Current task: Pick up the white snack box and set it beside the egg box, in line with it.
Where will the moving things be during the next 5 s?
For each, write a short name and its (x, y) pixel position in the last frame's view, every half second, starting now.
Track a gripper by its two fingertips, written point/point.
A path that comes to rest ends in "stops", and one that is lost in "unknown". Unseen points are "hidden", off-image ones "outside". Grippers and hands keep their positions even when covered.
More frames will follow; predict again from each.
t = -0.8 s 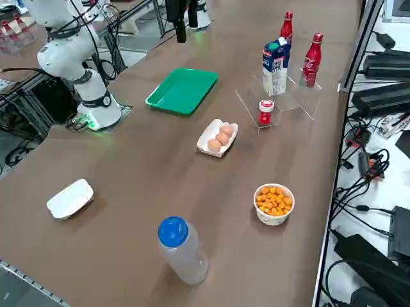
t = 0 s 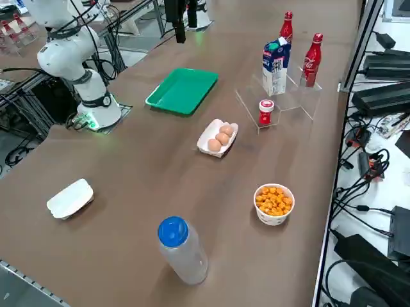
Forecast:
white snack box: (70, 199) (70, 199) (70, 199) (70, 199) (70, 199) (70, 199) (70, 199) (70, 199) (67, 198) (83, 184) (123, 184)
gripper: (181, 43)/(194, 28) (173, 44)/(187, 29) (114, 64)/(137, 49) (75, 126)/(104, 113) (69, 163)/(97, 152) (68, 188)/(93, 177) (76, 197)/(99, 186) (83, 196)/(93, 191) (85, 187)/(85, 187) (102, 170)/(102, 170) (162, 159)/(162, 159)

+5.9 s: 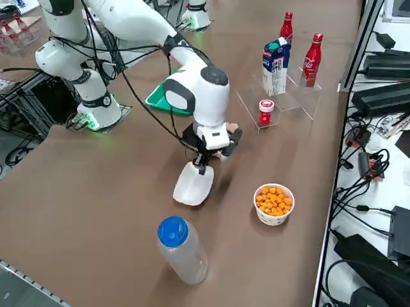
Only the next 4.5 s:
gripper: (203, 172)/(203, 172) (195, 171)/(195, 171) (194, 171)/(194, 171) (202, 172)/(202, 171) (202, 170)/(203, 170) (199, 174)/(203, 168) (202, 165)/(214, 149) (213, 99)/(227, 81) (209, 35)/(220, 20) (188, 31)/(201, 19)

